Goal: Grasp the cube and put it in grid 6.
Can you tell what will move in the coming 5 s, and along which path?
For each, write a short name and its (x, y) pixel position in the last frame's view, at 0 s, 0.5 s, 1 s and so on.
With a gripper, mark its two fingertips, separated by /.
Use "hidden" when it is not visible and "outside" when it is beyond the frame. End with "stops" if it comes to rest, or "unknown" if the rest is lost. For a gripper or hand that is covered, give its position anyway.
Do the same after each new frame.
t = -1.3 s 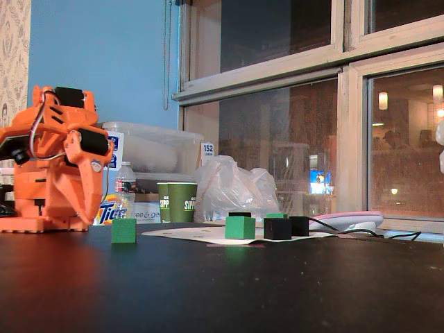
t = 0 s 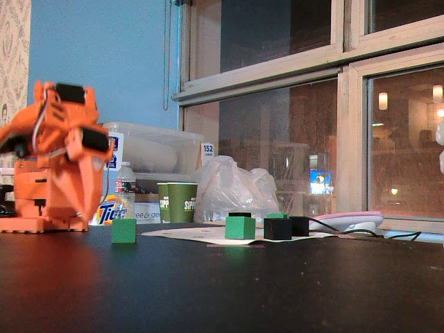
orange robot gripper: (87, 221)/(90, 221) (91, 148)/(94, 148) (94, 155)/(97, 155) (94, 152)/(99, 151) (94, 148)/(100, 147) (92, 166)/(135, 169) (102, 190)/(153, 192) (109, 205)/(165, 207) (108, 210)/(165, 211) (103, 219)/(160, 221) (104, 230)/(150, 233)

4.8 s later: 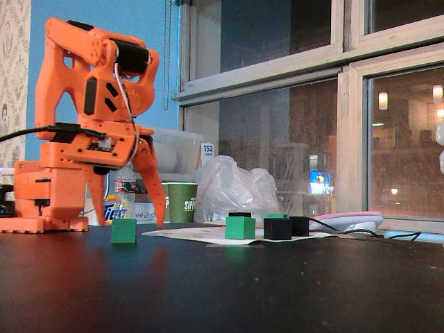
green cube: (123, 230) (122, 230) (146, 222) (170, 214) (188, 209) (186, 217) (183, 225) stops
orange robot gripper: (102, 225)/(160, 228) (108, 237)/(137, 240) (132, 230)/(160, 232) (156, 223)/(183, 224) (176, 216)/(203, 215) (176, 208)/(210, 206) (176, 200)/(217, 197) (148, 168)/(173, 164) (105, 194)/(109, 192) (97, 232)/(100, 232) (96, 227)/(99, 227)

